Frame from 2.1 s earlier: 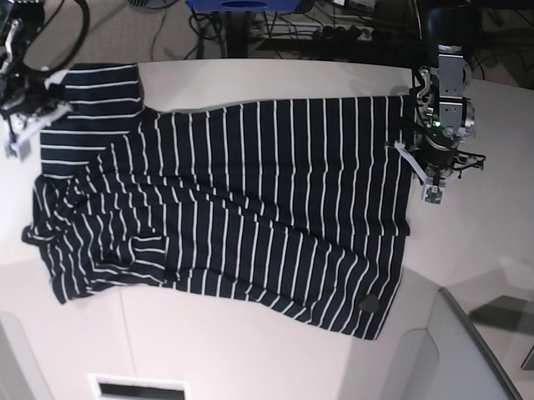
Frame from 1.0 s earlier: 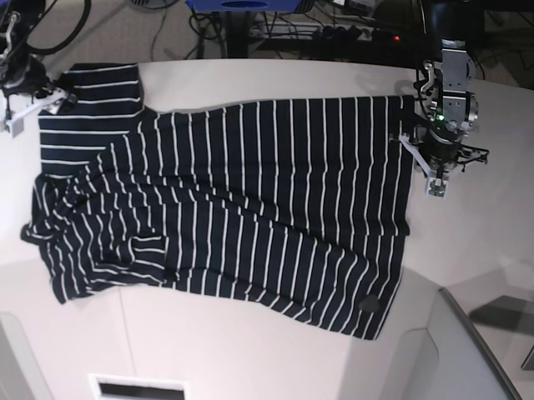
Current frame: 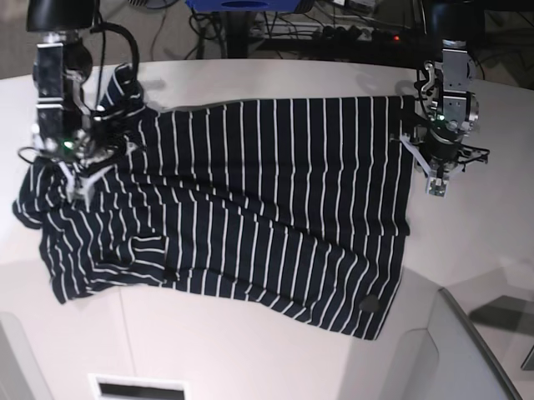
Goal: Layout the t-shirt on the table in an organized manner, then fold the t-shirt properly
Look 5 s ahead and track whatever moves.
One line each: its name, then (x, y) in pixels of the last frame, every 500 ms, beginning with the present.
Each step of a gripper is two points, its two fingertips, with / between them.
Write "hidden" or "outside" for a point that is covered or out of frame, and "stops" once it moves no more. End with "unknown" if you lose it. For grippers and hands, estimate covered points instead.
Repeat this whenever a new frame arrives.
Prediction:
navy striped t-shirt: (233, 200) (233, 200) (233, 200) (231, 198) (223, 195) (215, 191) (209, 188) (210, 191) (224, 203) (240, 204) (242, 203)
robot's left gripper: (430, 174)/(430, 174) (431, 174)/(430, 173) (431, 174)/(430, 174) (433, 174)/(433, 174) (421, 175)/(421, 175) (315, 155)/(315, 155) (335, 167)/(335, 167) (342, 174)/(341, 174) (379, 190)/(379, 190) (407, 186)/(406, 186) (404, 178)/(403, 178)
robot's right gripper: (112, 149)/(110, 148) (137, 159)/(103, 155) (145, 119)/(112, 117) (126, 117)/(125, 117) (93, 107)/(92, 107) (97, 106)/(95, 105) (99, 126)/(69, 118) (87, 129)/(85, 129) (74, 130)/(71, 129) (45, 113)/(42, 112) (96, 106)/(69, 108)

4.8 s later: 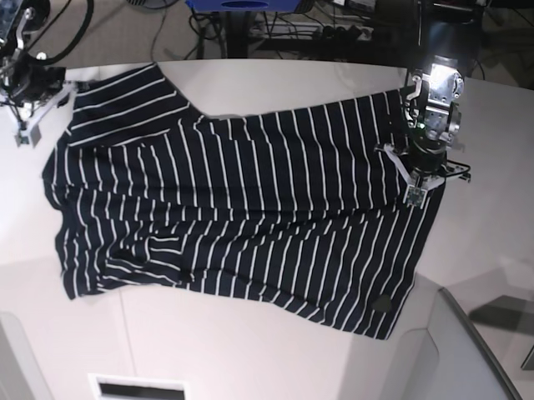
navy striped t-shirt: (242, 203) (242, 203) (241, 203) (244, 202) (247, 201) (247, 201) (247, 201) (246, 201) (243, 197) (235, 183) (235, 187)
robot's left gripper: (405, 180)/(405, 179) (403, 179)/(402, 179) (398, 179)/(397, 179) (430, 181)/(429, 181) (465, 145)/(463, 145) (470, 82)/(434, 94) (438, 93)/(401, 102) (410, 101)/(407, 102) (398, 100)/(397, 101) (404, 99)/(403, 99) (384, 132)/(383, 132)
robot's right gripper: (72, 106)/(66, 106) (99, 98)/(71, 93) (100, 106)/(74, 99) (114, 108)/(94, 105) (111, 103)/(110, 103) (107, 101)/(106, 101) (107, 101)/(106, 101) (107, 101)/(106, 101) (83, 122)/(82, 122) (61, 89)/(59, 89) (52, 124)/(51, 124)

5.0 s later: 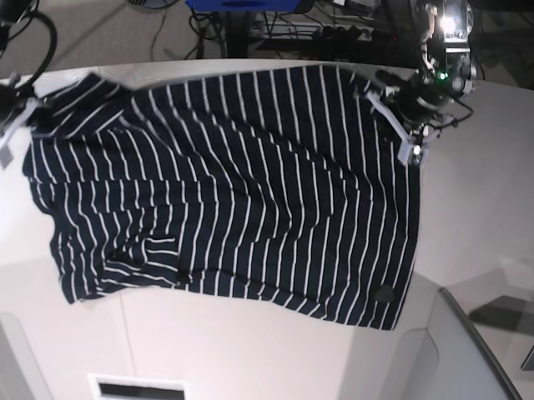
navy striped t-shirt: (235, 187) (237, 220) (213, 271) (187, 290) (169, 295) (163, 291) (162, 290) (162, 290) (162, 290) (174, 272) (199, 247)
robot's left gripper: (384, 132)/(383, 132) (389, 185)/(388, 184) outside (302, 286)/(301, 285) (325, 195)/(324, 195) (416, 155)/(415, 155) (429, 146)/(428, 146) (427, 141)/(426, 140) (427, 138)/(426, 138) (427, 138)/(426, 138) (433, 141)/(432, 141)
robot's right gripper: (52, 124)/(51, 124) (63, 189)/(62, 188) outside (8, 347)/(7, 347) outside (47, 216)/(36, 215) (130, 232)/(91, 240) (162, 250)/(124, 259) (173, 262)/(137, 265) (192, 238)/(191, 238) (284, 168)/(282, 169)

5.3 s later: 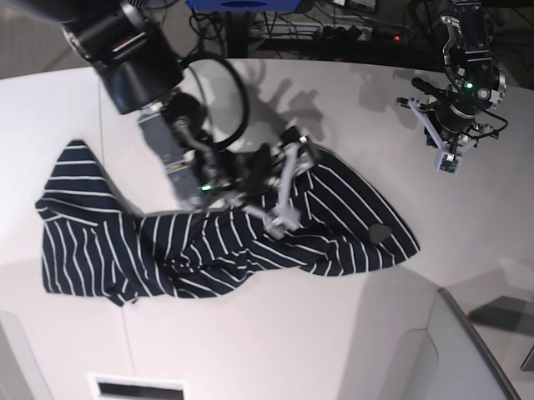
navy striped t-shirt: (221, 231) (223, 228) (224, 227) (224, 227) (225, 226) (228, 222) (230, 219) (230, 219) (230, 219) (230, 221) (235, 216)
robot's left gripper: (431, 141)/(430, 141) (357, 199)/(329, 186) (308, 224)/(280, 210) (293, 215)/(292, 215) (289, 213)/(288, 212) (262, 94)/(261, 93) (264, 89)/(263, 88) (251, 129)/(219, 89) (250, 144)/(227, 104) (228, 137)/(227, 136) (289, 107)/(288, 106)
robot's right gripper: (317, 160)/(285, 181) (182, 158)/(146, 173) (168, 160)/(131, 173) (168, 159)/(131, 172) (163, 156)/(128, 167) (92, 222)/(58, 220) (84, 221)/(53, 215) (93, 208)/(62, 206) (90, 202)/(59, 200) stops

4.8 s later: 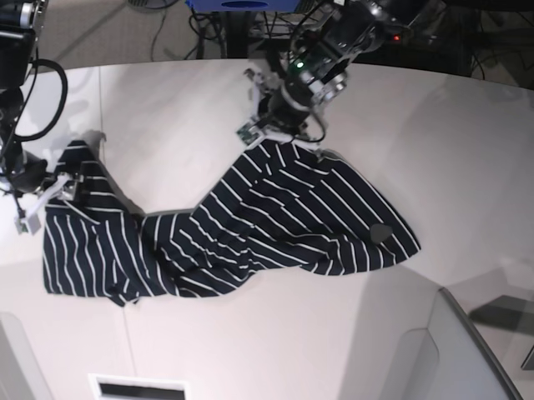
navy striped t-shirt: (229, 223) (245, 205) (249, 200) (252, 195) (253, 191) (250, 188) stops
robot's left gripper: (267, 126)/(266, 125) (309, 104)/(308, 103) (317, 140)/(282, 107) (303, 113)/(302, 112) (370, 111)/(370, 111) (380, 115)/(380, 114) (371, 119)/(370, 118) (392, 112)/(357, 111) (386, 72)/(356, 78) (366, 85)/(339, 91) (345, 91)/(345, 91)
robot's right gripper: (91, 200)/(60, 198) (91, 199)/(60, 197) (91, 194)/(60, 193) (91, 194)/(61, 193) (65, 181)/(34, 178) (59, 179)/(23, 174) (77, 139)/(46, 129) (93, 139)/(61, 133) (94, 144)/(64, 136) stops

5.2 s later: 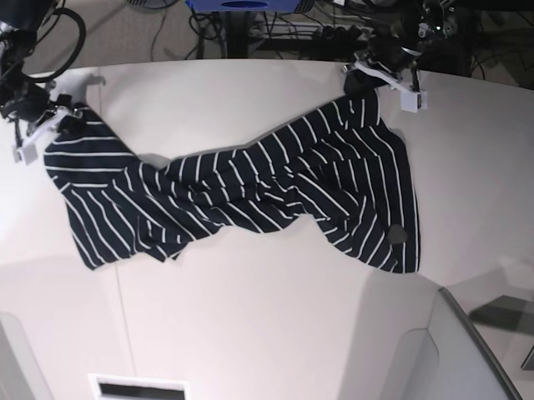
navy striped t-shirt: (249, 187) (246, 178) (244, 180) (251, 183) (251, 173) (252, 163) (250, 163) (249, 162) (246, 160) (238, 154) (234, 150)
robot's left gripper: (352, 91)/(352, 91) (390, 106)/(389, 106) (455, 166)/(454, 166) (435, 148)/(435, 148) (361, 99)/(360, 99) (349, 100)/(349, 100) (352, 100)/(352, 100) (352, 100)/(352, 100) (354, 97)/(353, 97) (359, 100)/(359, 99) (404, 133)/(404, 133)
robot's right gripper: (85, 132)/(80, 131) (74, 127)/(73, 127) (17, 197)/(16, 197) (21, 172)/(19, 173) (44, 153)/(43, 154) (82, 160)/(52, 162) (71, 134)/(40, 130) (69, 139)/(38, 133) (62, 138)/(60, 138) (27, 132)/(26, 132) (38, 149)/(36, 149)

